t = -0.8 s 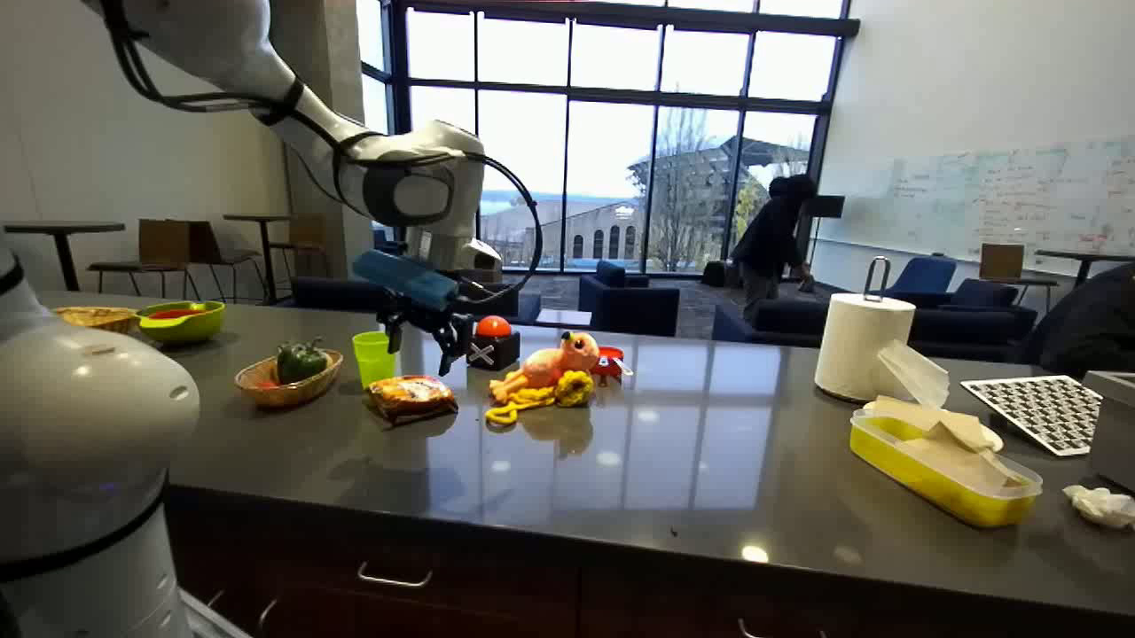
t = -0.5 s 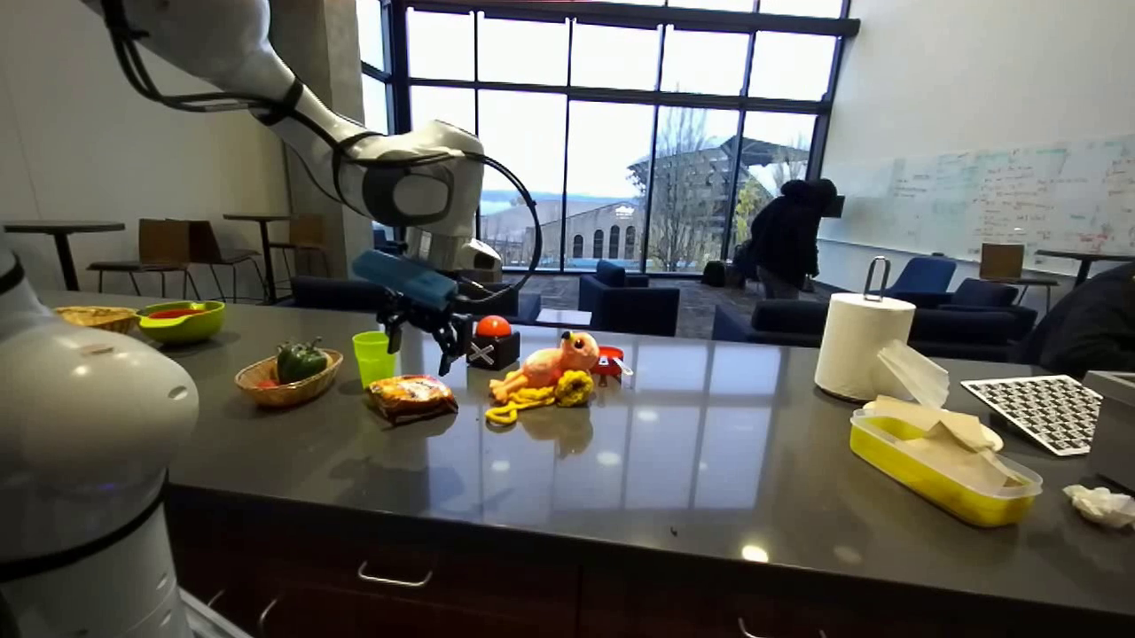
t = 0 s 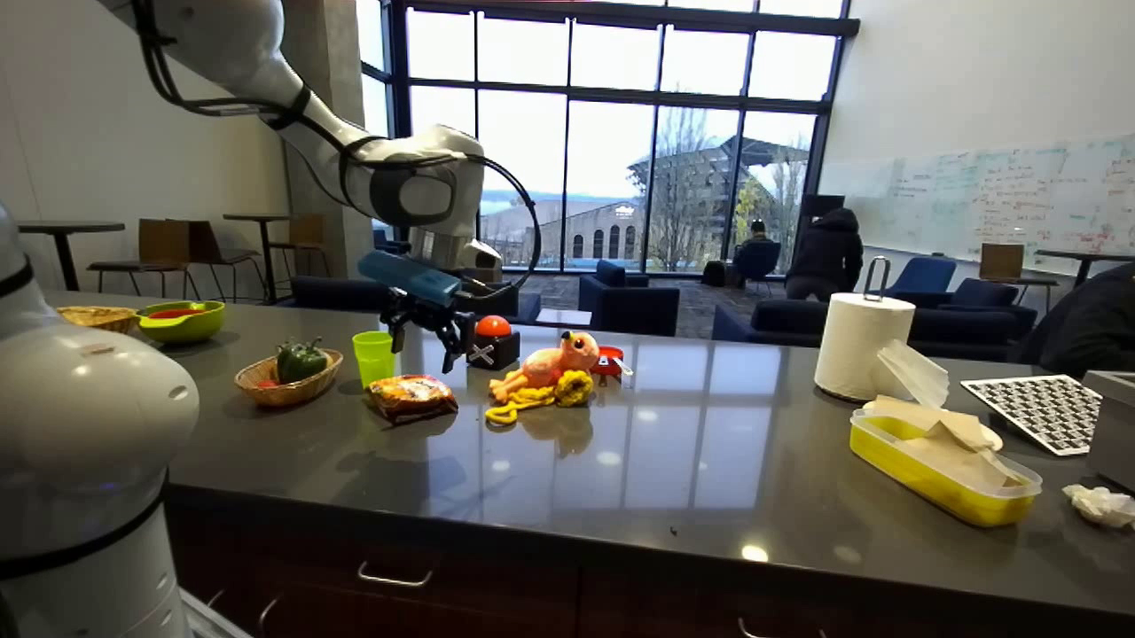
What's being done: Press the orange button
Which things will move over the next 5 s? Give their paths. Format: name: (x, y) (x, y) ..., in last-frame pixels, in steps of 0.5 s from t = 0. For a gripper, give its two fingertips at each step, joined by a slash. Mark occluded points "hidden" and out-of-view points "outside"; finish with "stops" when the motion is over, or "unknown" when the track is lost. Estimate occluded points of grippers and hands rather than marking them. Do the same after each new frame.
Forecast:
black robot gripper: (395, 353)/(447, 370) (412, 336)/(460, 350) (436, 326)/(480, 334) (458, 324)/(487, 328) (478, 323)/(493, 325) (490, 324)/(496, 324) (486, 321)/(491, 321) (482, 319)/(488, 319) (479, 316)/(485, 316) (478, 308)/(483, 308) (481, 306)/(487, 306)

